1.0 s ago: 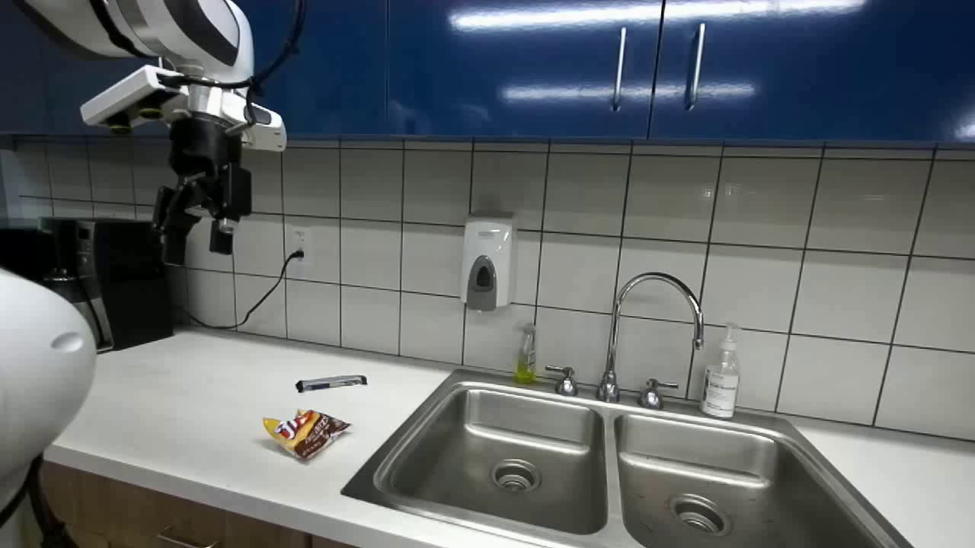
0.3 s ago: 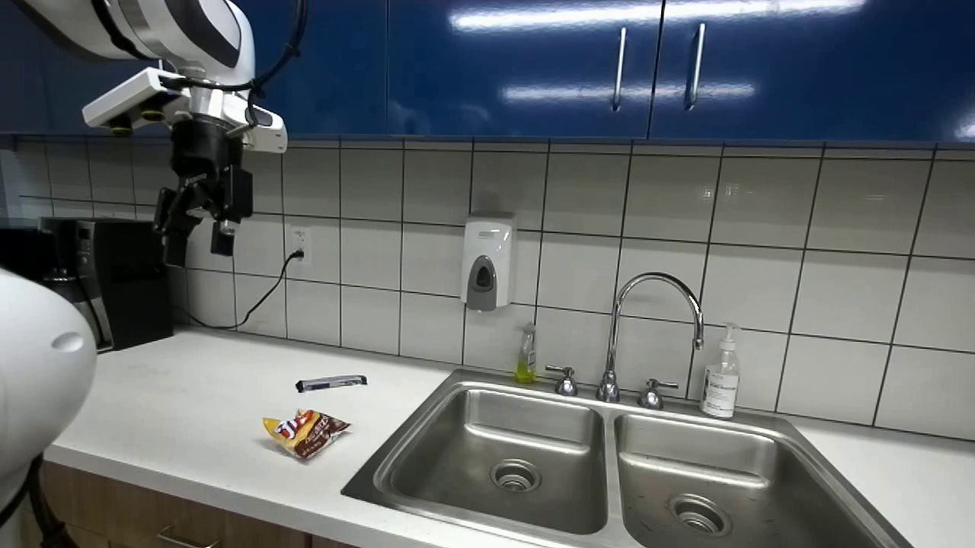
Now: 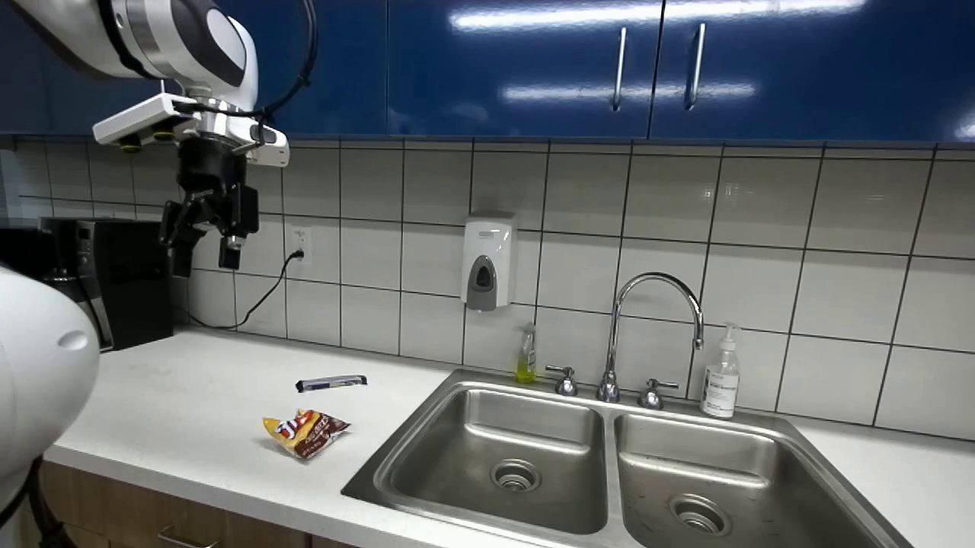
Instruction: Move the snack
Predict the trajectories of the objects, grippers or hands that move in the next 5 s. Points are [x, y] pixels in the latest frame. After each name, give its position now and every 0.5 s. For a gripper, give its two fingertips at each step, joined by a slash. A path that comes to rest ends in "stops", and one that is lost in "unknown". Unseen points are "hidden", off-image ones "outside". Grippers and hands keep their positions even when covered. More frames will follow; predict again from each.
gripper: [232, 269]/[183, 276] [251, 289]/[195, 290] [278, 323]/[222, 322] [293, 365]/[239, 362] [314, 398]/[263, 395] [319, 405]/[271, 401] [326, 410]/[280, 405] [336, 420]/[294, 415] [348, 420]/[306, 415] [343, 413]/[302, 409] [331, 409]/[290, 405]

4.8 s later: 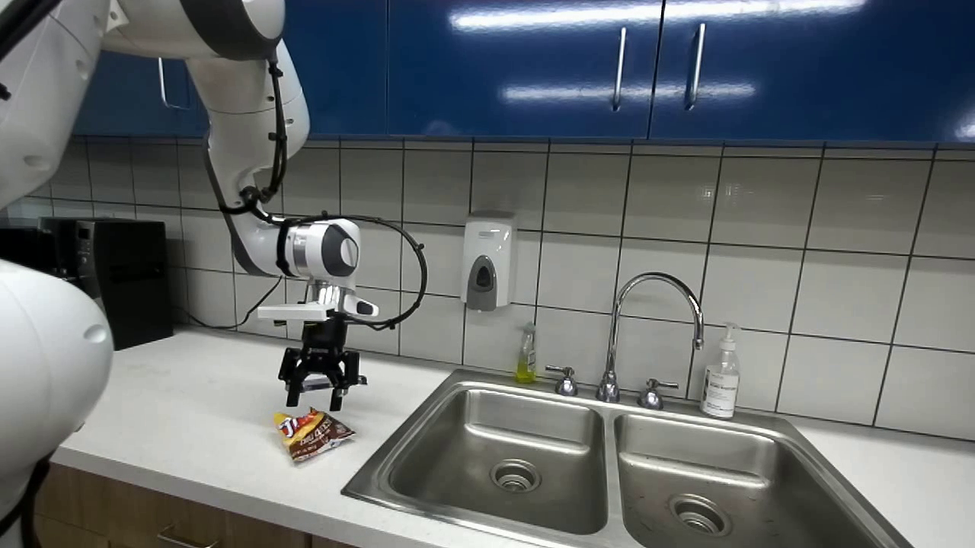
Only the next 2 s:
gripper: [335, 411]/[294, 407] [326, 393]/[285, 390] [306, 379]/[262, 376] [272, 357]/[223, 357] [264, 349]/[214, 350]

